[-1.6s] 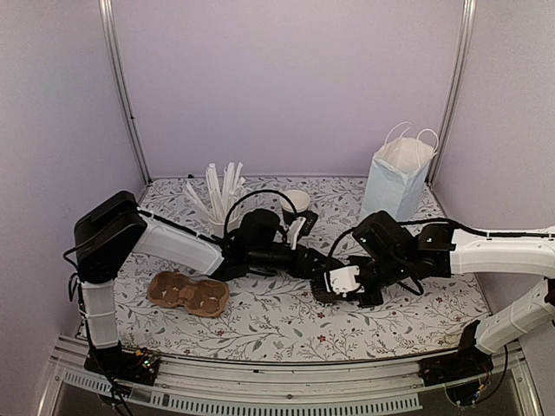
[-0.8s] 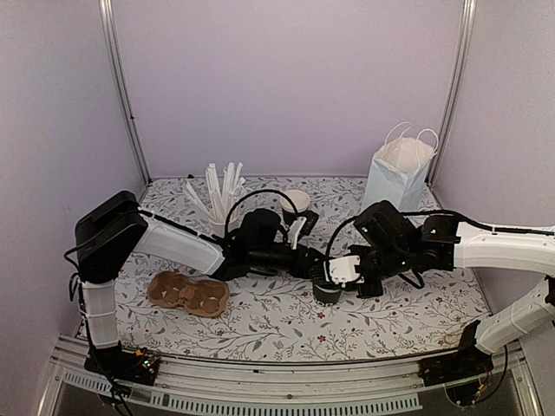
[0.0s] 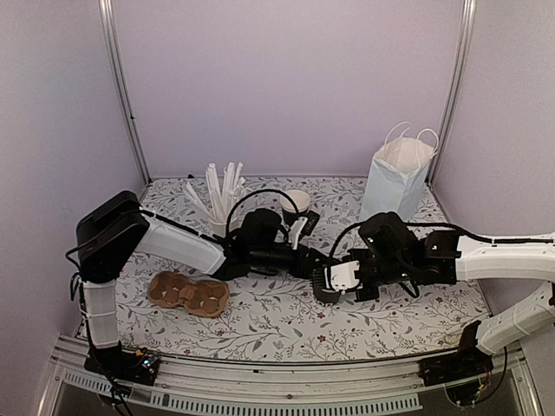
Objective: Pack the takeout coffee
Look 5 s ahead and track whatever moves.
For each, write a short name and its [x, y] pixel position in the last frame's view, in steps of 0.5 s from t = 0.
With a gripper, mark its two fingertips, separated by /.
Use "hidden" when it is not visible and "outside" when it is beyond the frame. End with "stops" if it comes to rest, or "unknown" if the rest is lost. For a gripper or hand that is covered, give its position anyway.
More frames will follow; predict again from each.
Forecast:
black lidded coffee cup: [327, 285] [326, 285] [326, 285] [324, 284] [323, 283] [320, 282] [317, 279] stops
robot's left gripper: [324, 264]/[334, 269] [324, 263]/[334, 268] [324, 262]/[335, 267] [318, 260]/[332, 267] [308, 256]/[331, 268] [300, 267]/[322, 277] [295, 266]/[317, 275] [300, 265]/[318, 269] stops
robot's right gripper: [332, 290]/[331, 285] [325, 288]/[325, 285] [341, 289]/[340, 276] [351, 279]/[351, 262] [349, 298]/[350, 275] [341, 271]/[348, 252] [343, 270]/[350, 253] [341, 283]/[343, 276] [335, 274]/[336, 274] [333, 276]/[334, 277] [333, 277]/[334, 279]

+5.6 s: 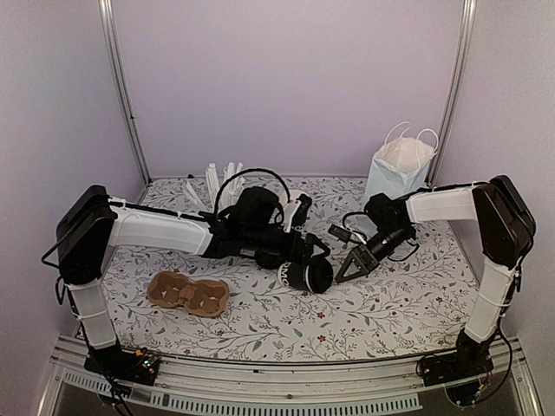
black lidded coffee cup: [307, 276] [303, 284] [304, 283] [310, 279] [313, 278] [316, 278] [341, 274] [390, 273] [407, 273] [406, 268] [406, 266]
robot's left gripper: [306, 245]/[328, 252] [285, 233]/[312, 247] [277, 259]/[297, 280] [283, 271]/[302, 285] [287, 273]/[304, 283] [287, 273]/[303, 283] [275, 257]/[293, 269] [268, 259]/[287, 271] [266, 264]/[285, 276] [265, 265]/[283, 277] [270, 259]/[288, 271]
robot's right gripper: [338, 281]/[340, 279] [340, 278]/[342, 276] [338, 293]/[341, 277] [328, 291]/[336, 268] [326, 297]/[335, 275] [325, 293]/[333, 275] [361, 284]/[360, 260] [415, 275]/[407, 251] [432, 274]/[417, 247] [421, 270]/[406, 237] [409, 250]/[411, 216]

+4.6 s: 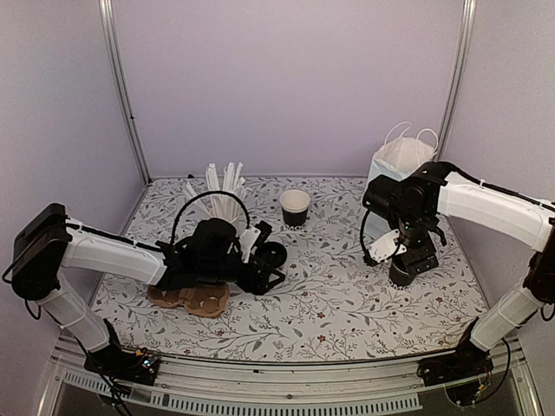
black lidded coffee cup: [405, 267] [406, 265] [406, 265] [406, 264] [414, 255] [420, 248] [420, 244] [428, 240] [443, 237] stops
robot's left gripper: [265, 265]/[284, 277] [272, 256]/[290, 268] [274, 254]/[292, 266] [275, 255]/[293, 266] [275, 258]/[293, 269] [273, 260]/[290, 272] [272, 262]/[289, 274] [272, 263]/[289, 274] [272, 263]/[290, 274] [273, 262]/[290, 274] [275, 257]/[293, 268]
robot's right gripper: [419, 269]/[406, 234] [407, 248]/[413, 217] [401, 260]/[411, 233] [403, 262]/[412, 240] [413, 255]/[422, 238] [422, 245]/[434, 229] [419, 243]/[434, 226] [428, 236]/[441, 224] [437, 232]/[457, 219] [442, 224]/[462, 211] [447, 170]/[465, 155]

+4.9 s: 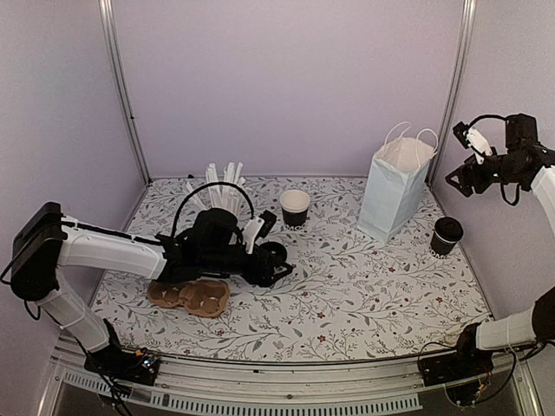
light blue paper bag: [395, 188] [395, 188] [395, 188] [395, 188] [395, 188] [391, 189] [376, 205] [355, 249] [336, 256] [336, 259] [336, 253]
robot's left gripper: [274, 258]/[292, 269] [275, 250]/[292, 261] [267, 245]/[285, 255] [268, 243]/[287, 253] [265, 241]/[284, 251] [259, 243]/[278, 254] [239, 247]/[260, 257] [200, 254]/[230, 270] [200, 266]/[224, 278] [211, 291]/[213, 291] [221, 295]/[221, 295]
robot's right gripper: [447, 179]/[466, 164] [436, 153]/[448, 146] [423, 146]/[423, 146] [416, 143]/[425, 135] [431, 143]/[444, 137] [423, 142]/[423, 142] [399, 142]/[399, 142] [369, 185]/[369, 185] [348, 226]/[348, 226] [358, 253]/[344, 228] [409, 206]/[409, 183]

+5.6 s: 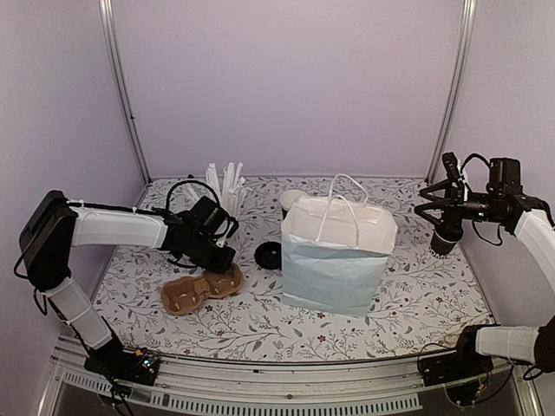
brown cardboard cup carrier: [202, 288] [202, 288] [203, 288] [204, 288] [207, 287] [211, 287] [215, 286] [219, 284] stops
robot's left gripper: [228, 266]/[228, 266] [223, 264]/[223, 264] [205, 259]/[218, 264] [205, 265]/[221, 277] [213, 274]/[225, 283] [234, 272]/[244, 281] [238, 265]/[248, 276] [214, 270]/[230, 284] [215, 271]/[228, 284] [215, 275]/[225, 285] [219, 279]/[227, 286]

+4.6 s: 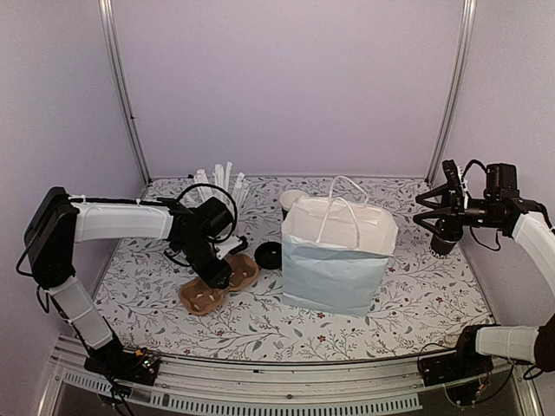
light blue paper bag: [336, 253] [336, 253] [336, 253] [336, 253] [336, 253] [336, 253] [332, 256] [321, 262] [317, 265] stops
brown cardboard cup carrier: [219, 284] [220, 281] [225, 267] [227, 239] [240, 198] [259, 162] [273, 144] [288, 151] [308, 170] [319, 186] [326, 193]
robot's left gripper: [217, 277]/[226, 286] [220, 278]/[227, 284] [227, 264]/[234, 270] [225, 235]/[232, 243] [231, 181]/[240, 189] [256, 153]/[264, 162] [266, 137]/[274, 147] [280, 145]/[286, 155] [306, 169]/[310, 181] [314, 181]/[317, 193] [322, 188]/[326, 199]
robot's right gripper: [415, 218]/[417, 200] [415, 219]/[417, 201] [416, 205]/[417, 188] [369, 198]/[365, 178] [350, 203]/[347, 185] [349, 205]/[349, 190] [341, 209]/[341, 209] [325, 214]/[325, 213] [343, 208]/[339, 188] [376, 226]/[367, 202] [368, 288]/[342, 253]

